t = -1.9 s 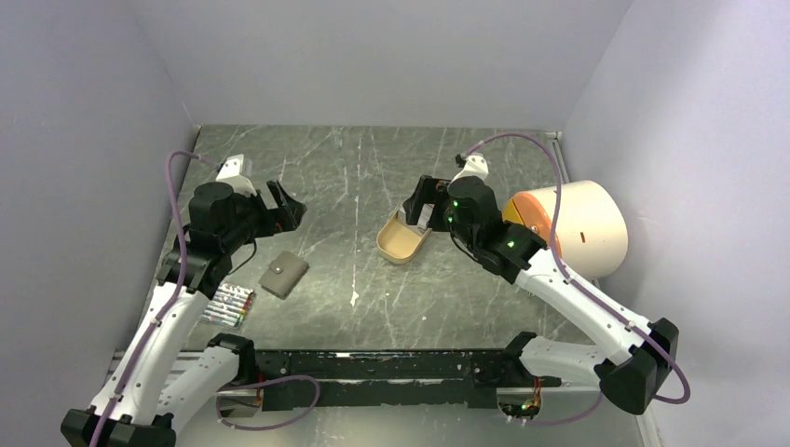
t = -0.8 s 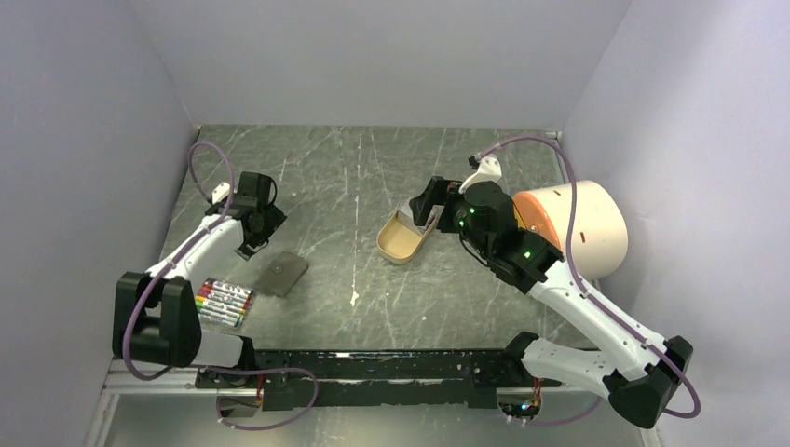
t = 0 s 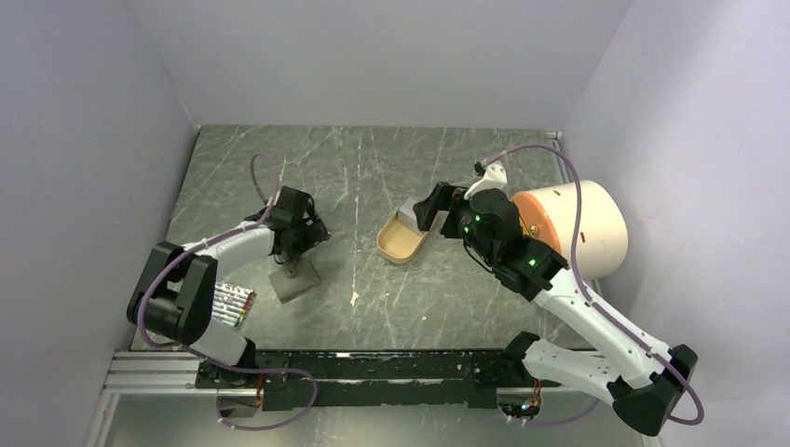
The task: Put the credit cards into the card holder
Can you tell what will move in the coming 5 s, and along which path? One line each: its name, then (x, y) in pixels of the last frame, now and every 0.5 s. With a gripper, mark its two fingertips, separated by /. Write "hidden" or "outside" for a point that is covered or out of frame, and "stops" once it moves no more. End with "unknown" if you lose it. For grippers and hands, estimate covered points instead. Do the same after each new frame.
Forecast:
grey card holder with blue sleeves: (294, 279) (295, 280) (298, 278) (319, 274) (344, 272) stops
robot's left gripper: (302, 256)/(327, 238) (318, 238)/(344, 220) (266, 277)/(290, 253) (302, 267)/(324, 253) (327, 251)/(343, 242) (281, 230)/(307, 219) (216, 230)/(249, 215) (207, 236)/(240, 219) (209, 235)/(243, 219) (254, 248)/(279, 232) (252, 248)/(276, 231)
robot's right gripper: (416, 205)/(451, 209) (413, 206)/(448, 209) (410, 207)/(446, 210) (410, 211)/(445, 212) (402, 227)/(431, 223) (378, 240)/(392, 236) (344, 253)/(355, 247) (339, 270)/(349, 263) (346, 265)/(347, 264) (344, 261)/(345, 261) (337, 264)/(350, 253)

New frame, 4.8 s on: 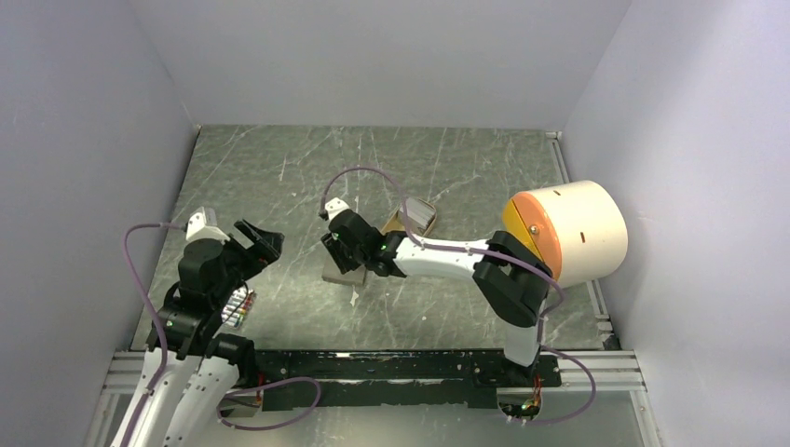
grey card holder with blue sleeves: (344, 269) (344, 269) (343, 268) (345, 273) (347, 279) (351, 283) (356, 288) (357, 295) (359, 301) (363, 300) (365, 298)
robot's left gripper: (256, 250)/(280, 233) (252, 249)/(276, 232) (258, 249)/(280, 233) (283, 264)/(303, 249) (309, 275)/(327, 260) (321, 277)/(336, 265) (314, 274)/(327, 264) (317, 275)/(327, 268) (325, 282)/(336, 274) (333, 288)/(343, 281) (336, 294)/(346, 288)
robot's right gripper: (336, 260)/(348, 251) (341, 263)/(349, 256) (345, 256)/(346, 256) (344, 252)/(344, 252) (355, 263)/(356, 263) (356, 263)/(357, 262) (352, 267)/(352, 267) (376, 279)/(377, 279) (400, 288)/(400, 288) (403, 288)/(404, 288) (409, 293)/(409, 293)

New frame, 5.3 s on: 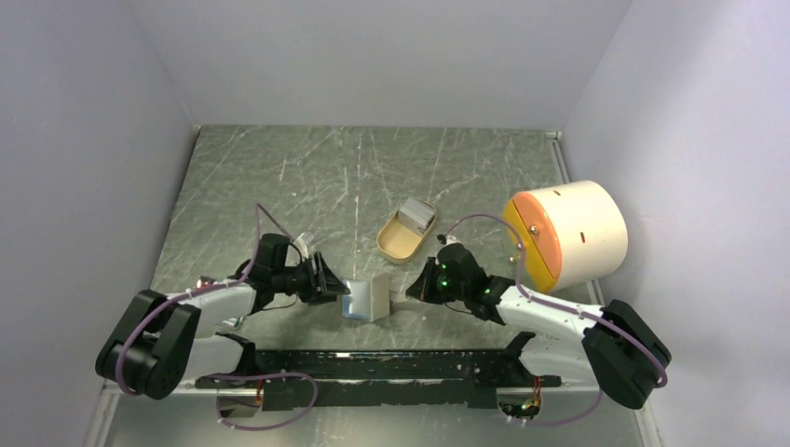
robot's right gripper: (408, 292)/(409, 292) (409, 291)/(409, 292) (408, 292)/(411, 293) (388, 267)/(402, 267) (357, 289)/(377, 285) (362, 293)/(377, 289) (386, 303)/(399, 300) (395, 299)/(408, 296) (389, 294)/(403, 291) (393, 235)/(410, 229) (398, 216)/(415, 204)

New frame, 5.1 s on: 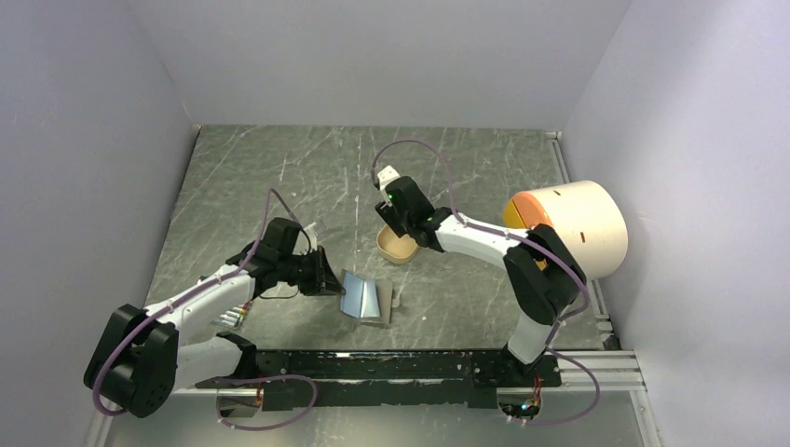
robot's right gripper: (399, 220)/(417, 206) (408, 223)/(427, 206) (410, 221)/(427, 206) (412, 220)/(426, 208) (413, 218)/(424, 208) (414, 216)/(421, 210) (413, 215)/(415, 213) (413, 210)/(413, 210) (384, 228)/(385, 228) (363, 279)/(363, 279) (375, 292)/(375, 292)

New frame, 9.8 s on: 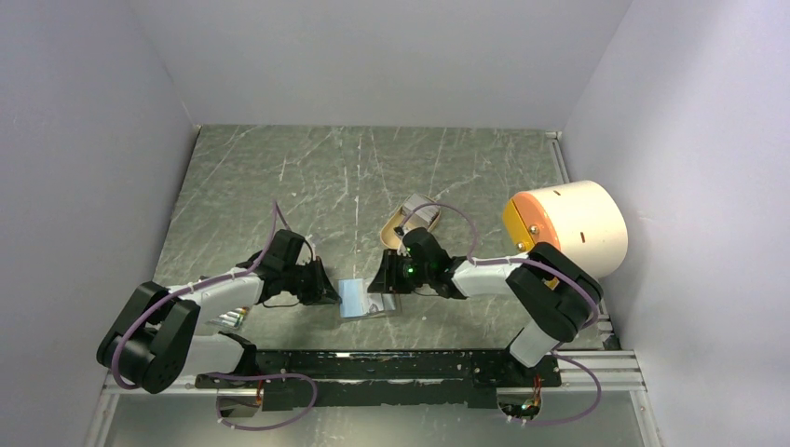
robot's right gripper: (369, 289)/(379, 290) (365, 293)/(375, 294) (368, 295)/(380, 296) (362, 297)/(373, 298) (358, 297)/(370, 298) (357, 298)/(369, 300) (354, 299)/(369, 301) (355, 299)/(369, 301) (359, 299)/(375, 300) (361, 298)/(379, 298) (364, 295)/(381, 295)

